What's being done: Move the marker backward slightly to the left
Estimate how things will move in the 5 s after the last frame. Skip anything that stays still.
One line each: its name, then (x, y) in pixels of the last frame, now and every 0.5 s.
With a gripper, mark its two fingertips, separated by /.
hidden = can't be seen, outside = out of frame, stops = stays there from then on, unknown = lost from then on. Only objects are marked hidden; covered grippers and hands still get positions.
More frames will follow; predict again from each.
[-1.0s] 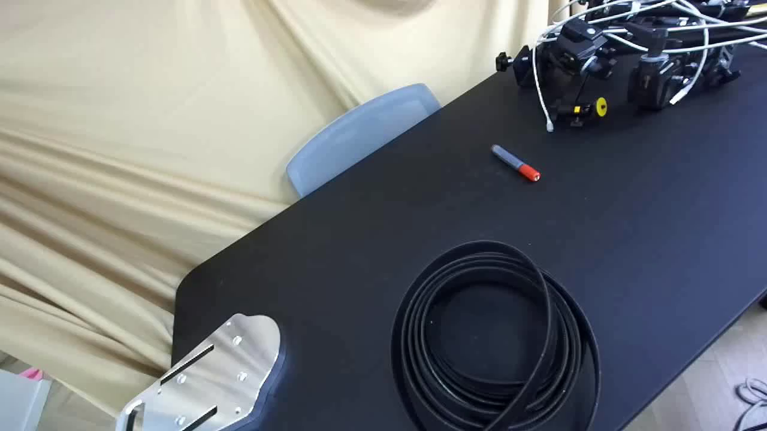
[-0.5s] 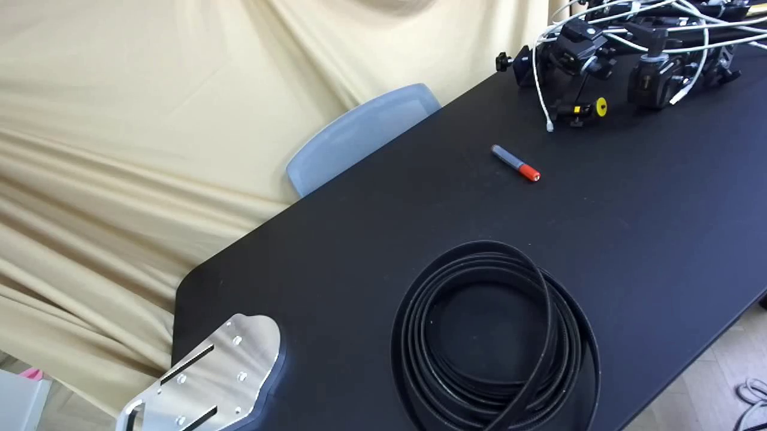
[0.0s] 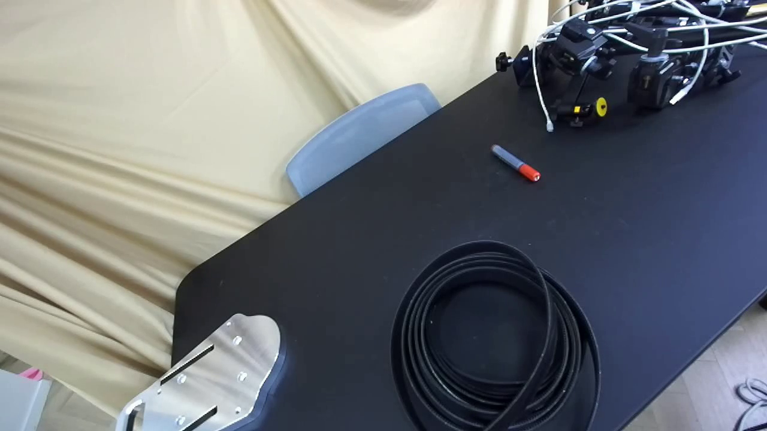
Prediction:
gripper: outside outside outside outside/(638, 4) outside/(619, 30) (611, 73)/(555, 96) (560, 116)/(514, 138) (540, 135)/(498, 156) (531, 150)/(499, 167) (521, 160)/(509, 166) (518, 157)/(509, 162)

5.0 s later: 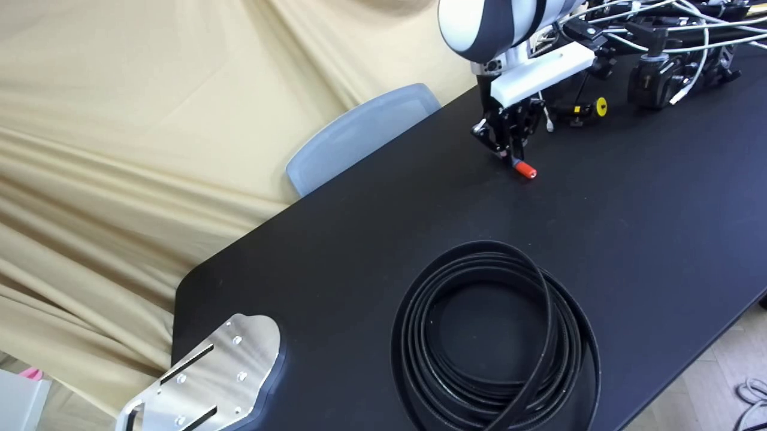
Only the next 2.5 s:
grey marker with red cap: (512, 160) (508, 169) (504, 177) (503, 187) (515, 209) (524, 226)
gripper: (518, 157)/(509, 162) (495, 145)/(487, 150) (488, 157)/(479, 163) (505, 184)/(496, 191) (520, 214)/(510, 220) (532, 209)/(509, 224)

